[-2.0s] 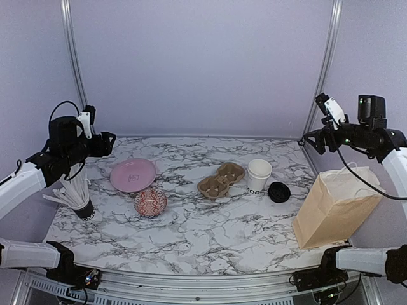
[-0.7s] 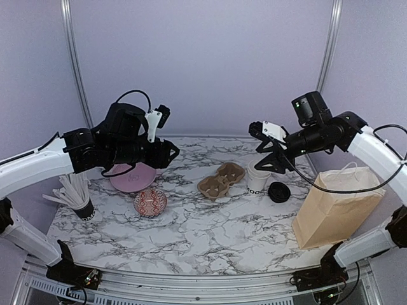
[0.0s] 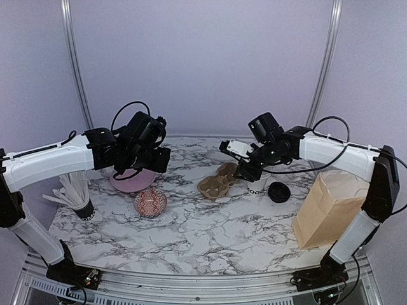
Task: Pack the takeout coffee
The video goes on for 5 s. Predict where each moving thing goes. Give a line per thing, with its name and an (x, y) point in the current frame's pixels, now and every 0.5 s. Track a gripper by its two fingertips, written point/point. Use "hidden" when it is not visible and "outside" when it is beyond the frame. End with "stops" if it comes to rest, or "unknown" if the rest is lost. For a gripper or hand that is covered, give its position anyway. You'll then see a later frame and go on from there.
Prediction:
outer white paper cup: (258, 177) (258, 177) (259, 178) (259, 175) (258, 173) (258, 167) (258, 165) (261, 166) (254, 165) (247, 157) (247, 159)
inner white paper cup: (259, 175) (259, 175) (260, 175) (259, 173) (259, 170) (258, 164) (260, 162) (261, 163) (255, 162) (249, 153) (249, 156)
robot's left gripper: (151, 155)/(168, 159) (153, 158)/(170, 163) (153, 159)/(171, 164) (154, 160)/(172, 165) (154, 163)/(171, 168) (158, 165)/(175, 169) (180, 167)/(205, 179) (193, 169)/(216, 182) (203, 174)/(226, 188) (227, 168)/(248, 183) (235, 159)/(255, 174)
robot's right gripper: (236, 176)/(241, 164) (247, 166)/(253, 157) (251, 168)/(256, 162) (255, 172)/(258, 168) (257, 172)/(257, 172) (256, 163)/(256, 163) (259, 156)/(259, 156) (260, 160)/(260, 160) (253, 161)/(253, 161) (252, 148)/(252, 148) (251, 153)/(251, 153)

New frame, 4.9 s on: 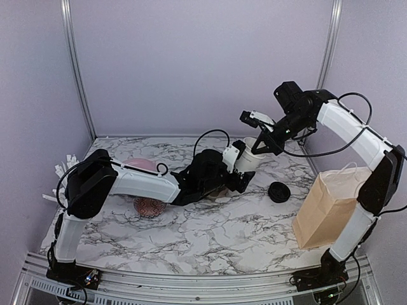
outer white paper cup: (247, 159) (247, 159) (248, 155) (252, 139) (252, 141) (247, 149) (245, 151) (243, 152) (231, 164) (217, 154) (210, 144)
inner white paper cup: (249, 156) (249, 156) (250, 152) (255, 136) (254, 137) (250, 145) (250, 144) (250, 144) (258, 137) (265, 150) (264, 166)
robot's left gripper: (233, 160)/(253, 174) (238, 160)/(252, 172) (239, 155)/(254, 167) (232, 162)/(247, 176) (218, 169)/(237, 185) (228, 156)/(246, 171) (233, 159)/(245, 170) (228, 158)/(240, 170) (213, 180)/(225, 191) (202, 162)/(216, 172) (196, 157)/(210, 166)
robot's right gripper: (253, 152)/(253, 152) (250, 154)/(250, 154) (257, 143)/(257, 143) (262, 136)/(262, 135) (266, 134)/(266, 134) (259, 141)/(259, 140) (258, 143)/(258, 143) (263, 136)/(263, 136) (267, 127)/(267, 127) (271, 151)/(271, 151) (263, 164)/(263, 164)

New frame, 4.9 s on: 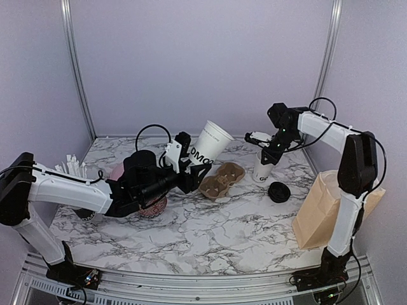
outer white paper cup: (210, 144) (209, 146) (211, 146) (216, 147) (221, 150) (208, 193) (199, 213) (196, 217) stops
robot's left gripper: (196, 157)/(210, 166) (196, 159)/(210, 169) (196, 160)/(210, 170) (204, 161)/(217, 170) (193, 158)/(216, 171) (131, 136)/(159, 139) (121, 138)/(150, 139) (128, 141)/(157, 146) (137, 145)/(165, 152) (144, 149)/(170, 157) (146, 152)/(172, 160)
robot's right gripper: (263, 163)/(263, 163) (260, 163)/(264, 158) (269, 132)/(266, 115) (236, 151)/(233, 141) (235, 149)/(235, 149) (216, 195)/(216, 195) (201, 225)/(201, 225) (202, 228)/(199, 221) (237, 184)/(238, 177) (265, 188)/(271, 181) (269, 194)/(275, 188)

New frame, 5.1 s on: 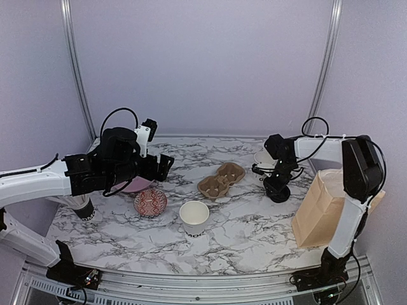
black cup lid: (279, 192) (278, 190) (277, 190) (279, 189) (289, 183) (295, 179) stops
robot's left gripper: (147, 152)/(173, 161) (149, 154)/(175, 163) (154, 159)/(179, 170) (157, 162)/(182, 173) (158, 163)/(183, 175) (161, 163)/(186, 176) (163, 164)/(187, 178) (164, 167)/(188, 181) (166, 168)/(189, 183) (166, 169)/(189, 183) (168, 172)/(191, 187)
robot's right gripper: (269, 195)/(274, 190) (271, 195)/(273, 194) (272, 193)/(273, 193) (272, 194)/(274, 192) (274, 192)/(274, 191) (276, 183)/(277, 182) (284, 175)/(292, 170) (285, 179)/(291, 175) (286, 182)/(291, 178) (285, 181)/(290, 178) (272, 171)/(277, 166)

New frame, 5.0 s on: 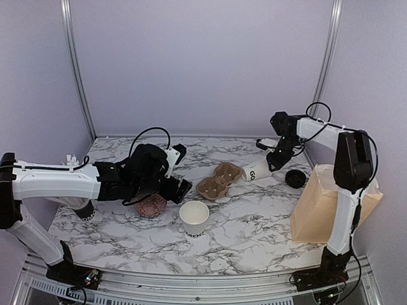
inner white paper cup: (258, 170) (255, 165) (250, 164) (245, 163) (243, 161) (241, 158) (239, 155) (232, 147) (233, 143) (241, 140) (251, 138)
brown paper bag: (333, 204) (333, 203) (330, 200) (330, 200) (330, 199) (330, 199) (329, 199) (328, 198) stops
robot's left gripper: (168, 172)/(191, 187) (170, 173)/(192, 189) (170, 175)/(193, 191) (172, 172)/(195, 188) (174, 174)/(196, 190) (175, 177)/(197, 193) (177, 176)/(199, 193) (176, 179)/(198, 195) (177, 180)/(200, 197) (181, 182)/(203, 199) (182, 183)/(204, 201)
robot's right gripper: (272, 171)/(277, 166) (268, 153)/(275, 150) (259, 162)/(263, 160) (256, 161)/(258, 160) (247, 168)/(252, 167) (242, 163)/(249, 163) (239, 153)/(247, 154) (234, 146)/(240, 148) (233, 144)/(235, 145) (243, 133)/(243, 133) (257, 147)/(257, 146)

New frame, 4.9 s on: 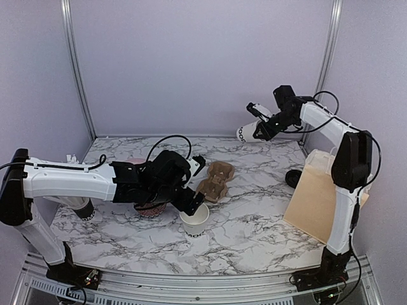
inner white paper cup: (251, 132) (252, 154) (255, 164) stops
brown paper bag: (327, 196) (327, 196) (327, 196) (327, 196) (327, 196) (327, 196) (326, 195) (318, 182) (308, 167) (303, 160) (297, 154)
robot's left gripper: (181, 183)/(203, 201) (182, 184)/(205, 202) (183, 187)/(205, 206) (184, 187)/(205, 206) (188, 190)/(210, 210) (190, 193)/(211, 213) (190, 196)/(211, 216) (191, 198)/(211, 218) (191, 199)/(211, 219) (193, 201)/(213, 222) (198, 201)/(217, 222)
robot's right gripper: (254, 137)/(254, 136) (256, 161)/(257, 160) (258, 168)/(259, 165) (257, 156)/(259, 148) (303, 122)/(310, 108) (321, 153)/(329, 141) (319, 155)/(320, 153) (315, 137)/(315, 137) (308, 125)/(308, 124) (306, 122)/(306, 122) (300, 114)/(300, 114)

